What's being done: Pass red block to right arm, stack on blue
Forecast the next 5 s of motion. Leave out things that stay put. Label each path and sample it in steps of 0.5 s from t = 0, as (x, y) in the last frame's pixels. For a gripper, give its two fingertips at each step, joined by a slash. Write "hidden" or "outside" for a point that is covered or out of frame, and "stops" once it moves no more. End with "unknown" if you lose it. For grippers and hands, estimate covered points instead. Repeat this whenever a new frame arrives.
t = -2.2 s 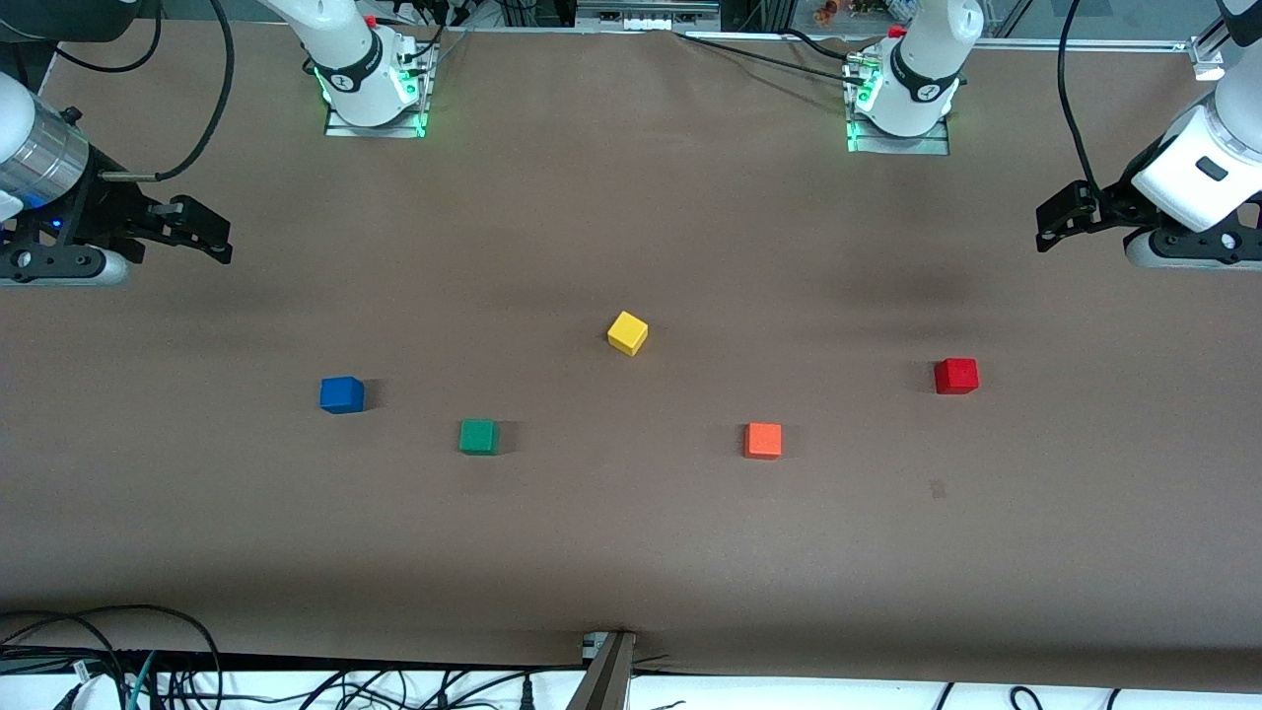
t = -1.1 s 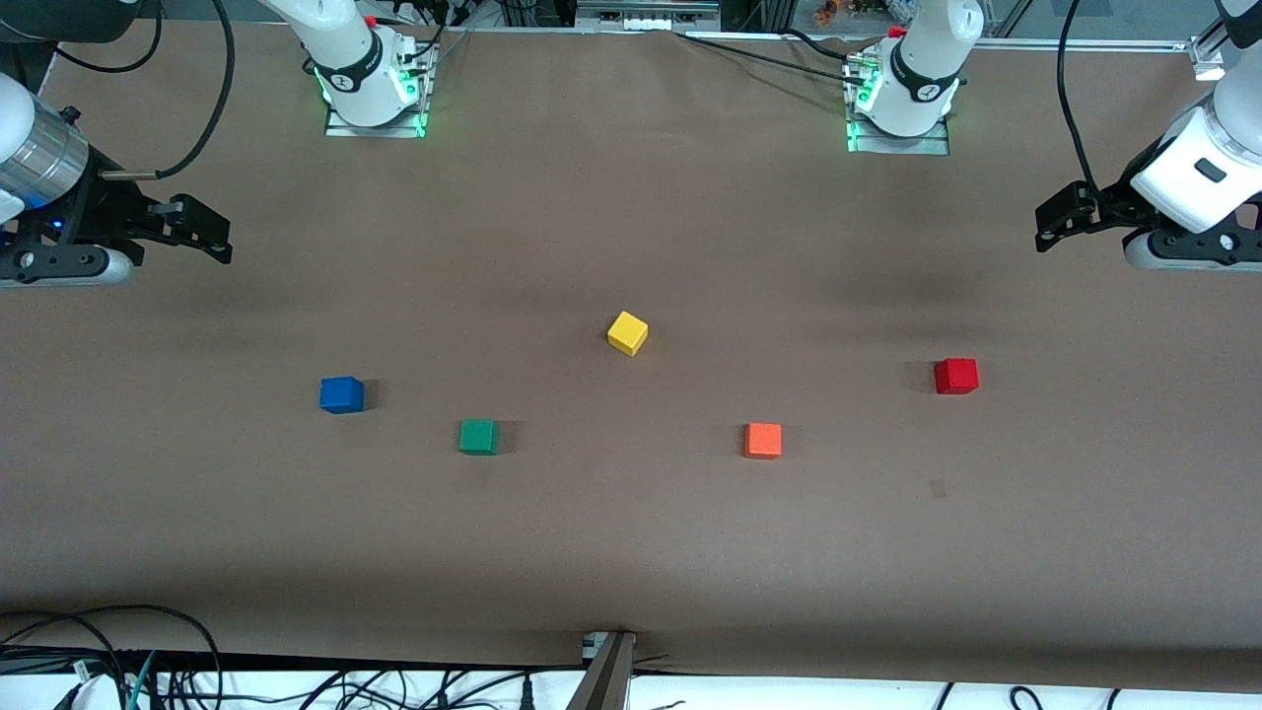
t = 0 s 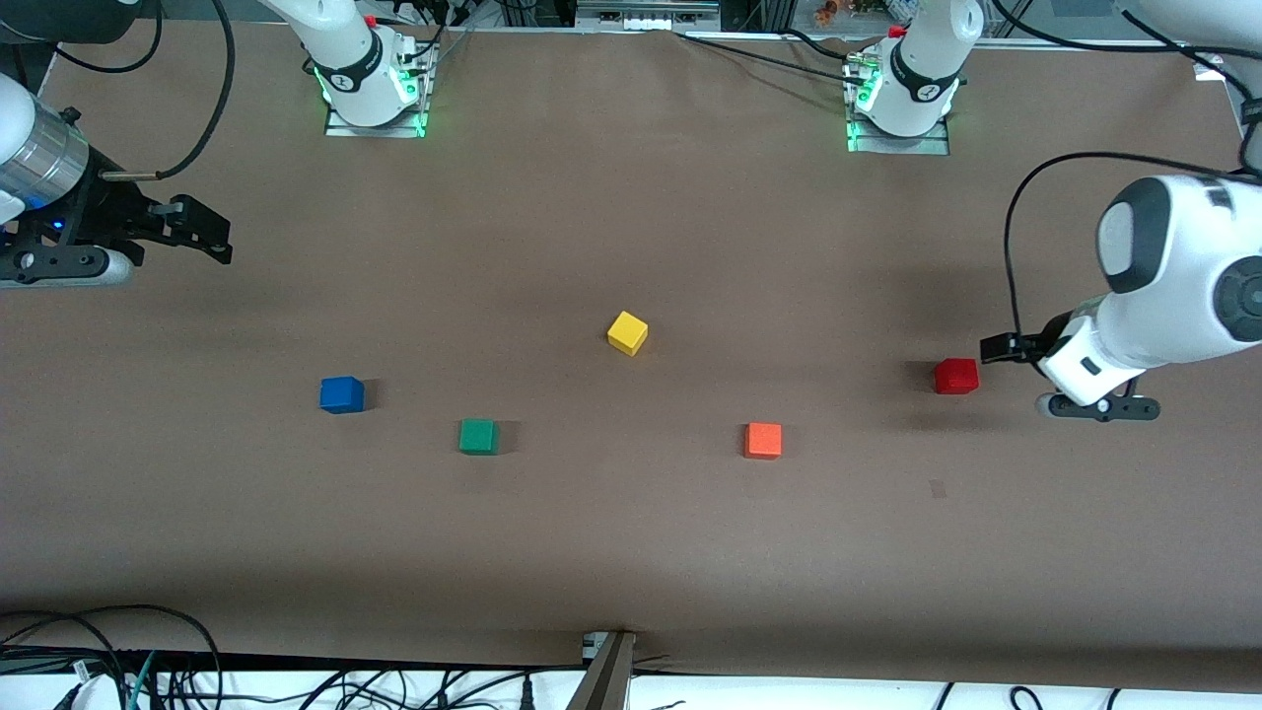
red block: (956, 375) (956, 375) (956, 375) (956, 375) (958, 378) (954, 387) (927, 399) (868, 395) (821, 382) (762, 363) (711, 351)
robot's left gripper: (984, 357)/(1046, 359) (949, 375)/(1005, 380) (932, 378)/(983, 383) (932, 379)/(970, 383) (928, 382)/(959, 386) (942, 382)/(978, 392) (911, 389)/(943, 406) (846, 377)/(866, 408) (798, 363)/(811, 401) (736, 337)/(743, 378) (689, 331)/(693, 374)

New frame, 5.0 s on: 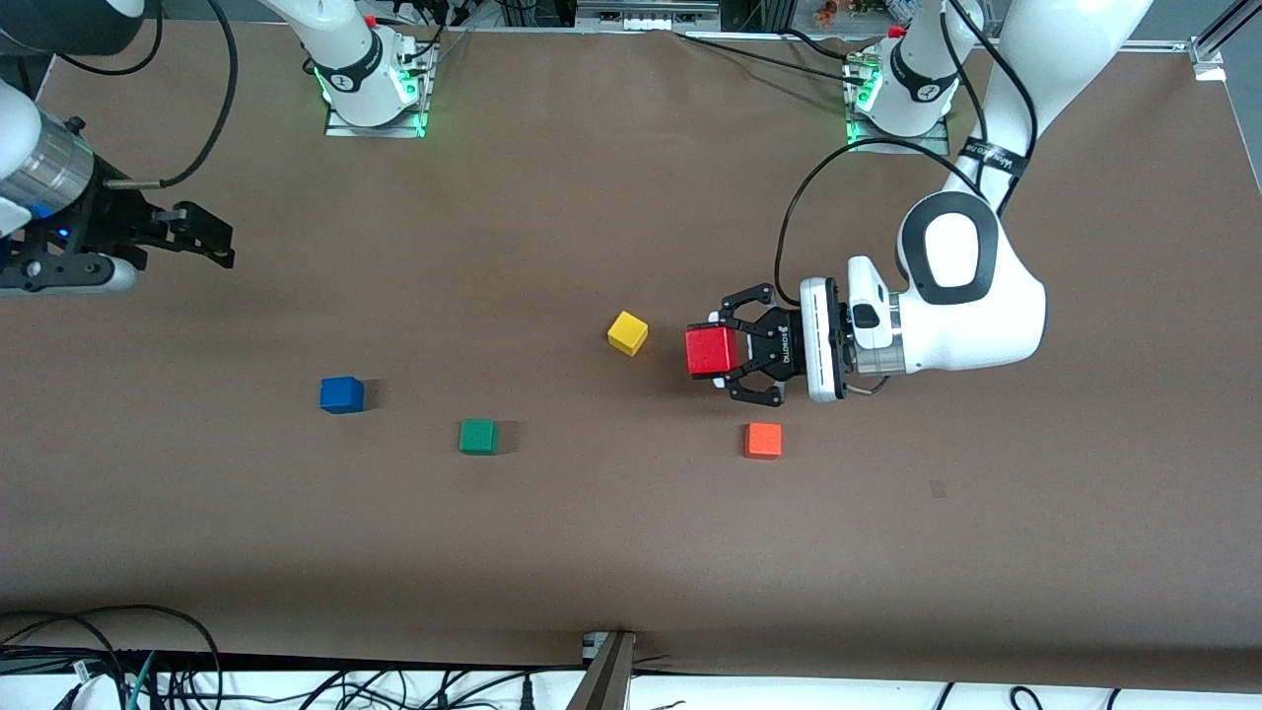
red block: (710, 351) (677, 338) (642, 329) (633, 327) (633, 327) (633, 327) (633, 328) (633, 329) (633, 329) (633, 329) (610, 342)
robot's left gripper: (688, 332)/(692, 374) (656, 319)/(658, 362) (623, 316)/(623, 357) (614, 313)/(614, 354) (614, 313)/(614, 354) (615, 314)/(614, 355) (615, 314)/(614, 355) (615, 315)/(614, 356) (614, 315)/(614, 356) (614, 316)/(614, 357) (622, 301)/(622, 371)
robot's right gripper: (149, 264)/(229, 262) (206, 295)/(277, 283) (331, 307)/(367, 297) (411, 346)/(416, 351) (516, 367)/(517, 361) (580, 363)/(579, 346) (612, 353)/(615, 333) (623, 344)/(625, 323) (627, 338)/(629, 322) (628, 337)/(630, 326) (620, 344)/(620, 332)

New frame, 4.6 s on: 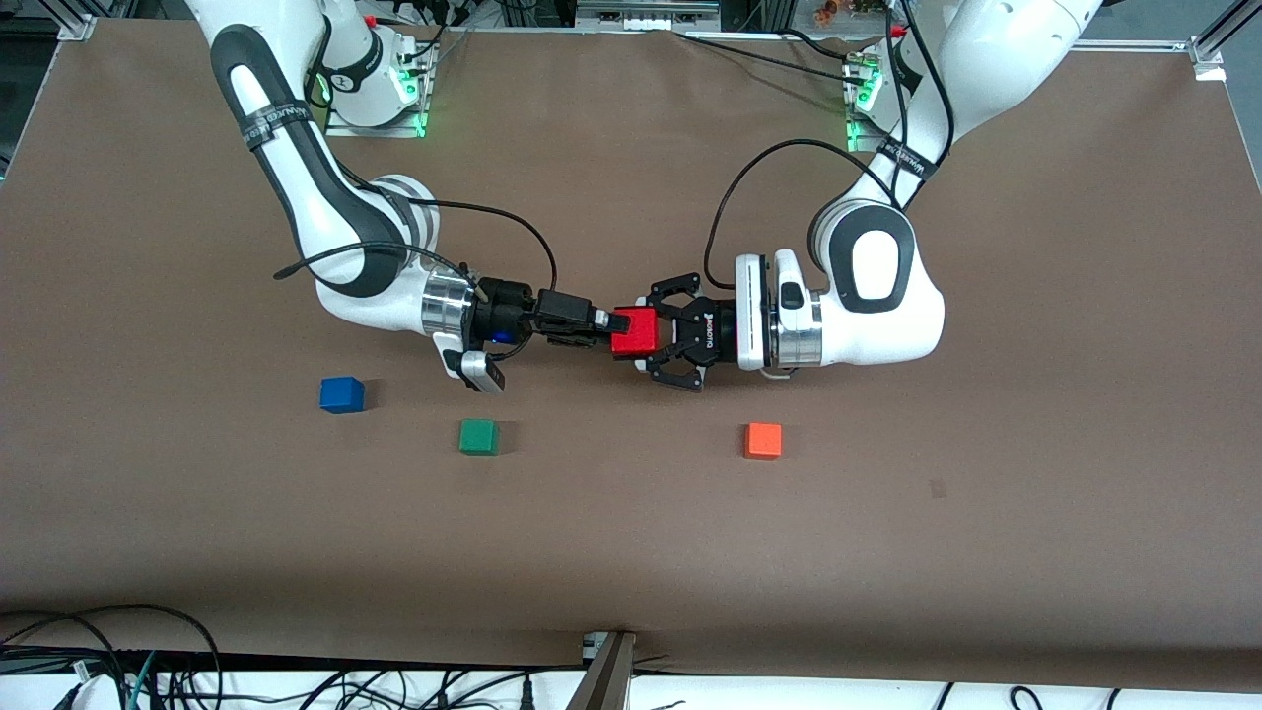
red block: (633, 329) (607, 344) (565, 359) (459, 373) (359, 374) (302, 368) (307, 375) (325, 382) stops
robot's left gripper: (614, 316)/(614, 357) (622, 301)/(622, 371) (628, 302)/(629, 374) (701, 303)/(703, 378) (739, 303)/(748, 370) (765, 294)/(790, 353) (844, 287)/(893, 333) (946, 289)/(1016, 316) (990, 234)/(1070, 235) (1081, 257)/(1161, 247) (1086, 257)/(1166, 247)
robot's right gripper: (628, 337)/(630, 326) (617, 346)/(617, 334) (557, 366)/(562, 355) (449, 382)/(461, 368) (330, 379)/(355, 366) (268, 365)/(302, 357) (285, 379)/(320, 374) (303, 381)/(336, 377) stops

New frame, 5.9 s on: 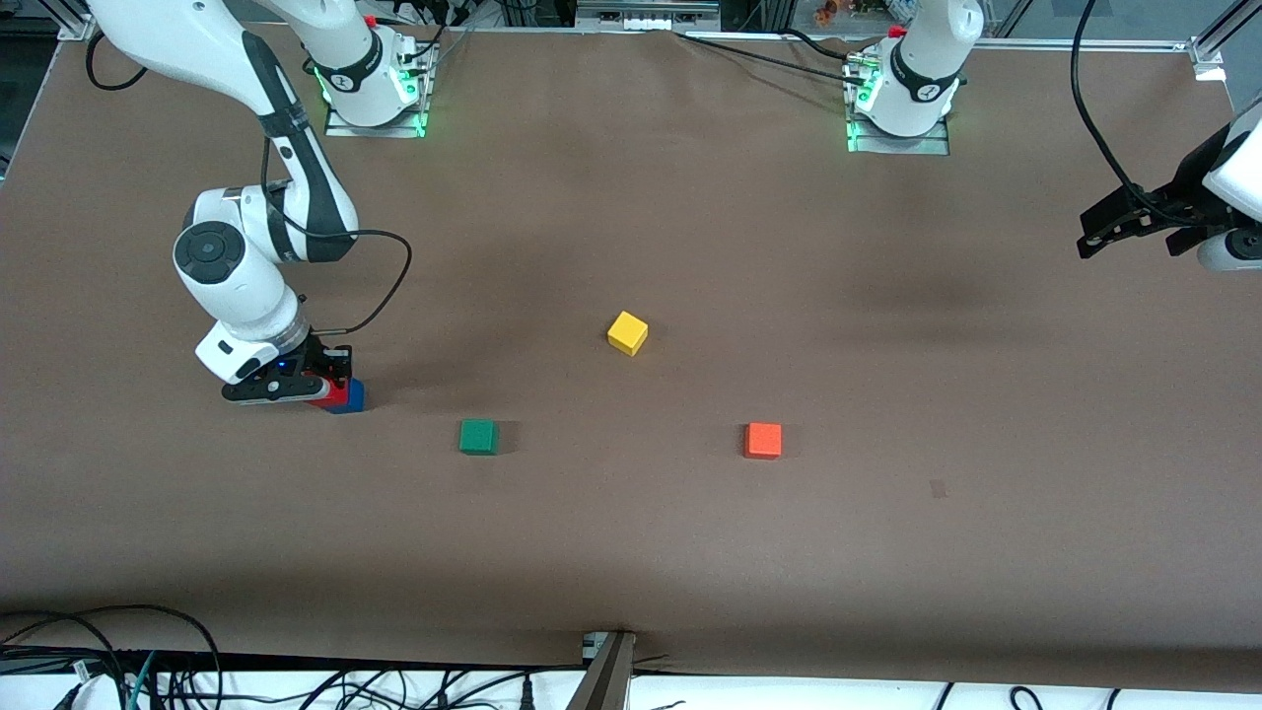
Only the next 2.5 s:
robot's right gripper: (302, 387)/(337, 384) (302, 387)/(337, 384) (271, 388)/(331, 386) (214, 333)/(277, 339) (140, 234)/(211, 239) (140, 225)/(214, 223)

